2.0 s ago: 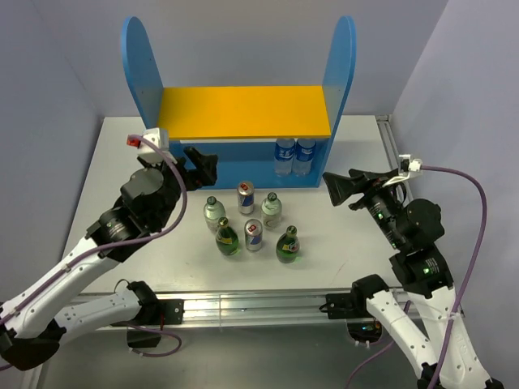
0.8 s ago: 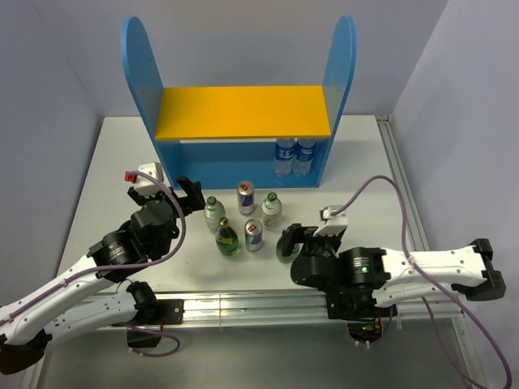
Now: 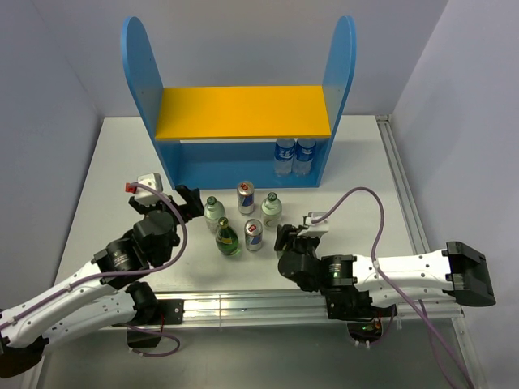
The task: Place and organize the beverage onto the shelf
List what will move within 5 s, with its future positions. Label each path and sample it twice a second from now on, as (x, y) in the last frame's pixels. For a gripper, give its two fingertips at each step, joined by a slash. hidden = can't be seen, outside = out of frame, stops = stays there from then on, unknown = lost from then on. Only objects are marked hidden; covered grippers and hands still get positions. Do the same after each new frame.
green glass bottle: (288, 245) (282, 242) hidden (295, 165) hidden hidden hidden hidden (313, 91) stops
robot's left gripper: (167, 196)/(197, 189) (169, 197)/(198, 190) (166, 197)/(195, 190) (166, 200)/(195, 193) (167, 202)/(196, 195) (168, 202)/(196, 194) (169, 201)/(197, 194) (169, 201)/(197, 194) (181, 195)/(210, 191) (205, 229)/(234, 232) (207, 229)/(237, 229)
robot's right gripper: (279, 224)/(300, 225) (287, 217)/(296, 218) (282, 204)/(293, 203) (301, 134)/(314, 135) (309, 78)/(321, 80) (312, 61)/(323, 62) (309, 57)/(337, 64) (309, 55)/(345, 65) (314, 95)/(349, 104) (324, 148)/(356, 155) (323, 162)/(354, 169)

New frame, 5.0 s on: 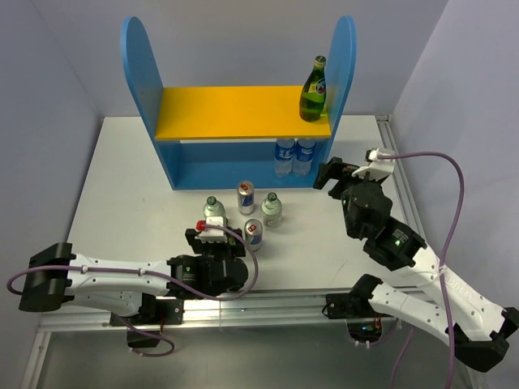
green glass bottle: hidden hidden hidden hidden hidden (266, 92) (283, 89) stops
robot's left gripper: (208, 228)/(238, 228) (216, 216)/(230, 216) (218, 215)/(227, 216) (234, 166)/(245, 167) (251, 90)/(262, 91) (263, 69)/(273, 70) (280, 66)/(289, 67) (275, 64)/(301, 68) (267, 82)/(297, 88) (211, 155)/(243, 158) (201, 199)/(229, 199)
robot's right gripper: (323, 162)/(354, 169) (322, 168)/(353, 174) (322, 170)/(353, 177) (322, 181)/(350, 188) (319, 191)/(346, 197) (318, 196)/(345, 201) stops

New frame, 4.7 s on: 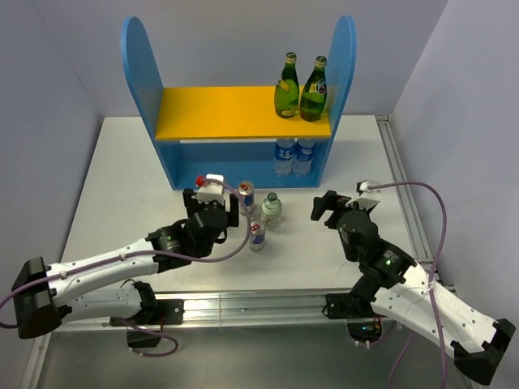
clear glass bottle: hidden (214, 214) (214, 214) (213, 214) hidden hidden hidden hidden hidden hidden (166, 95)
robot's left gripper: (205, 198)/(233, 201) (199, 199)/(225, 198) (205, 196)/(222, 195) (207, 193)/(215, 192) (201, 187)/(210, 187) (195, 137)/(205, 136) (177, 78)/(188, 77) (156, 70)/(166, 69) (146, 68)/(176, 61) (150, 86)/(184, 80) (212, 165)/(238, 169)

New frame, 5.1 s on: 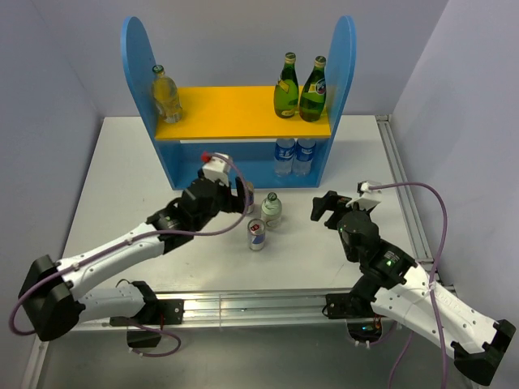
clear glass bottle: (272, 211) (272, 211) (272, 211) (271, 209) (267, 206) (257, 192) (228, 141) (208, 101) (198, 94) (193, 92) (191, 94)
robot's left gripper: (228, 186)/(251, 192) (258, 197)/(279, 206) (261, 192)/(279, 199) (270, 189)/(278, 192) (264, 188)/(272, 191) (259, 170)/(267, 173) (216, 103)/(227, 104) (199, 76)/(210, 76) (192, 70)/(202, 70) (177, 66)/(198, 65) (162, 60)/(198, 56)

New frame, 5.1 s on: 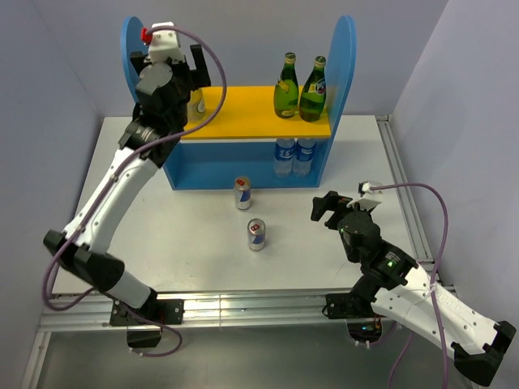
robot's left gripper: (162, 62)/(199, 58) (200, 160)/(234, 163) (219, 193)/(246, 200) (224, 189)/(250, 195) (235, 184)/(253, 187) (231, 180)/(246, 182) (202, 167)/(216, 166) (190, 158)/(204, 154) (187, 157)/(201, 152) (179, 161)/(201, 153) (183, 167)/(208, 161)

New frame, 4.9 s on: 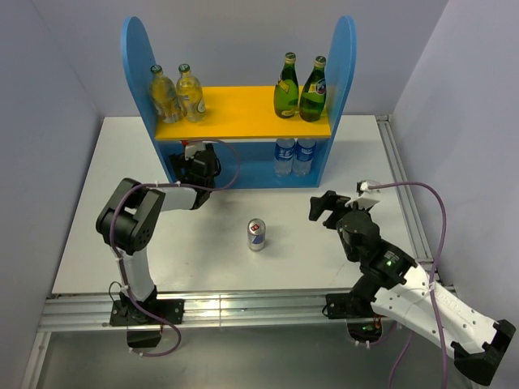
robot's left gripper: (180, 165)/(204, 158) (185, 172)/(212, 168) (196, 195)/(225, 192) (223, 239)/(249, 247) (246, 236)/(272, 245) (253, 224)/(268, 227) (214, 188)/(229, 187) (205, 166)/(220, 163) (203, 165)/(217, 163) (199, 166)/(221, 162) (199, 174)/(223, 170)

